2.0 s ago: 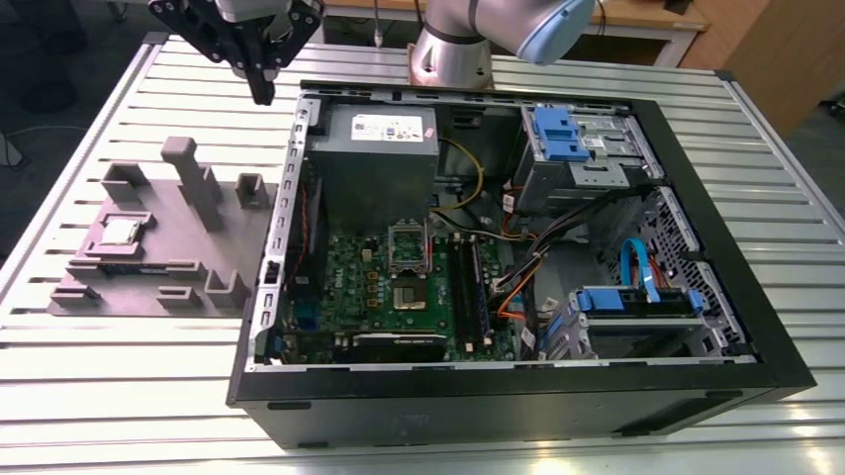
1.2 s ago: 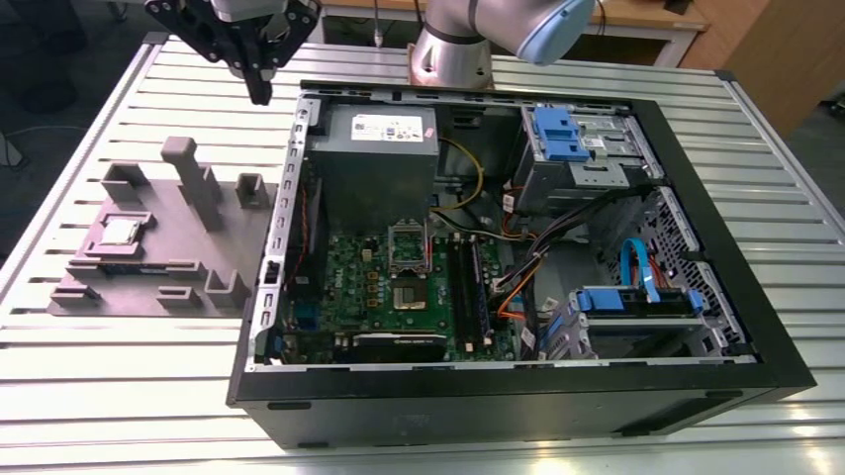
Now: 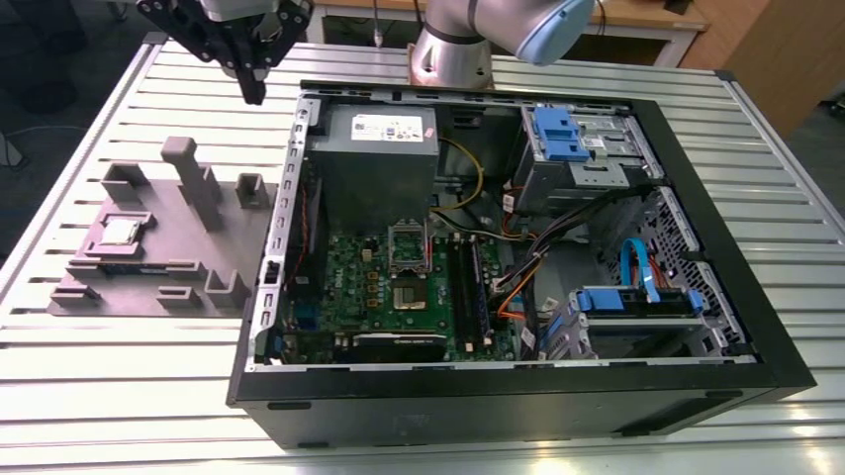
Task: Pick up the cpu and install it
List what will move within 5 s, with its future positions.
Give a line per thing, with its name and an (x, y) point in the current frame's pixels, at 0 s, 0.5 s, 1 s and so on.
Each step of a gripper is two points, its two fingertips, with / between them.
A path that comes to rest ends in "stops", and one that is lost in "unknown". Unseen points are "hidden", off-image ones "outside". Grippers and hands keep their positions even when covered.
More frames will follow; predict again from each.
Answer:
gripper: (258, 102)/(258, 102) (255, 102)/(254, 102) (252, 102)/(251, 102) (249, 102)/(248, 102) (246, 102)/(246, 102) (243, 102)/(243, 102) (241, 101)/(241, 101) (238, 101)/(238, 101) (237, 101)/(236, 101) (234, 101)/(234, 101) (229, 101)/(228, 101)

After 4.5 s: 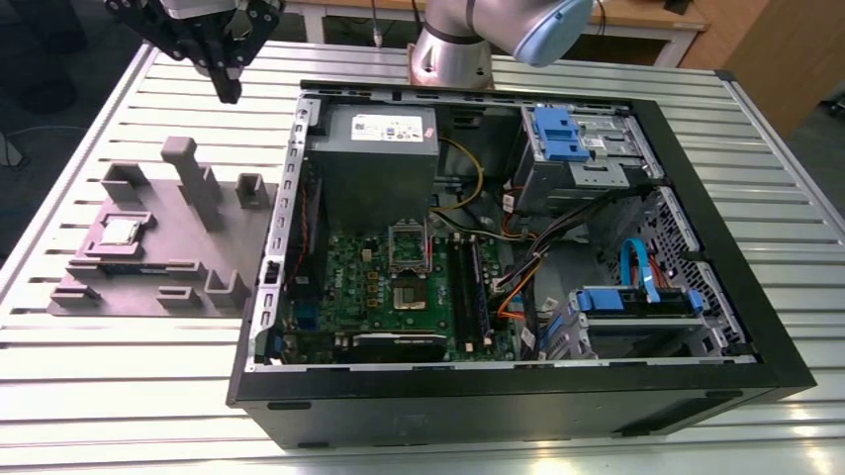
gripper: (234, 101)/(234, 101) (229, 101)/(228, 101) (223, 101)/(223, 101) (220, 101)/(220, 101) (217, 101)/(217, 101) (215, 101)/(215, 101) (211, 101)/(210, 101) stops

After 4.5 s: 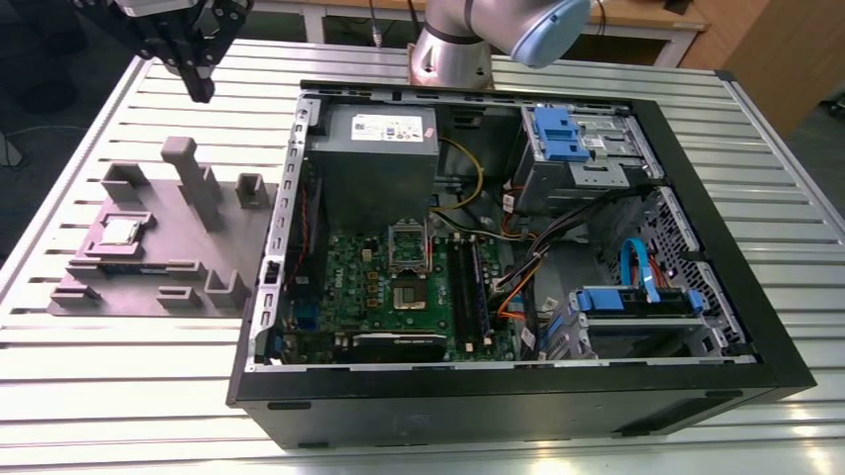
gripper: (206, 101)/(206, 101) (205, 101)/(205, 101) (203, 101)/(203, 101) (202, 101)/(202, 101) (201, 101)/(201, 101) (200, 101)/(200, 101) (198, 100)/(198, 100) (198, 100)/(198, 100) (197, 100)/(196, 100) (183, 100)/(183, 100) (171, 100)/(170, 100)

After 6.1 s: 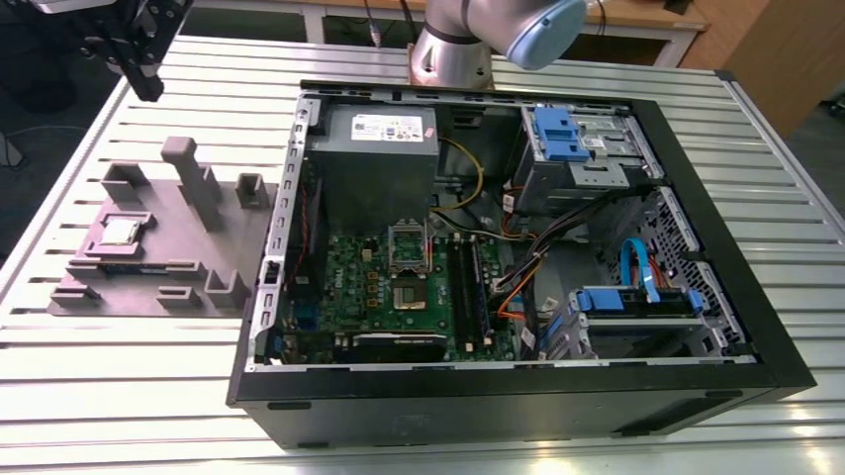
gripper: (154, 100)/(154, 100) (147, 100)/(146, 100) (138, 100)/(138, 100) (129, 101)/(129, 100) (122, 101)/(121, 101) (117, 101)/(117, 101) (117, 101)/(117, 101) (117, 101)/(117, 101) (114, 101)/(113, 101) stops

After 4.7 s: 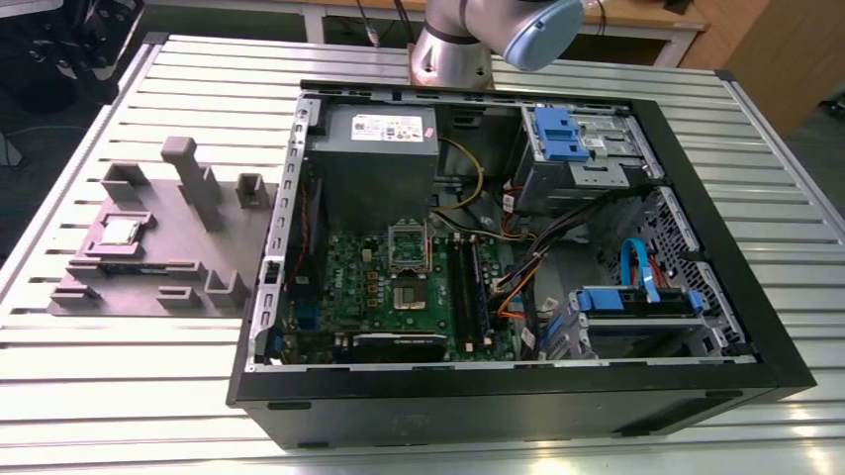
gripper: (109, 104)/(109, 104) (109, 104)/(109, 104) (107, 104)/(107, 104) (103, 104)/(102, 104) (98, 103)/(97, 103) (93, 103)/(93, 103) (92, 103)/(92, 103) (92, 103)/(92, 103) (94, 104)/(90, 103) (100, 104)/(84, 103) (105, 104)/(78, 103)

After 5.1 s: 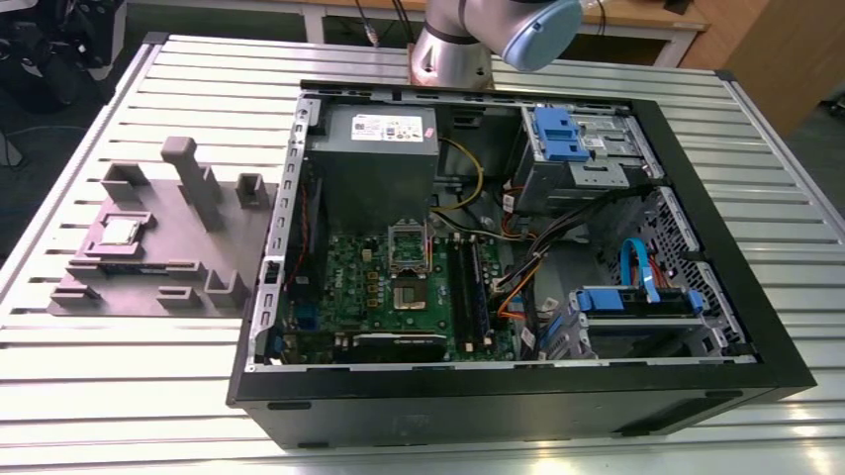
gripper: (108, 104)/(76, 102) (108, 104)/(76, 102) (107, 104)/(75, 102) (102, 104)/(70, 102) (94, 105)/(62, 103) (88, 110)/(56, 109) (88, 112)/(56, 111) (89, 113)/(57, 112) (89, 113)/(57, 112) (91, 113)/(54, 112) (96, 114)/(49, 113)

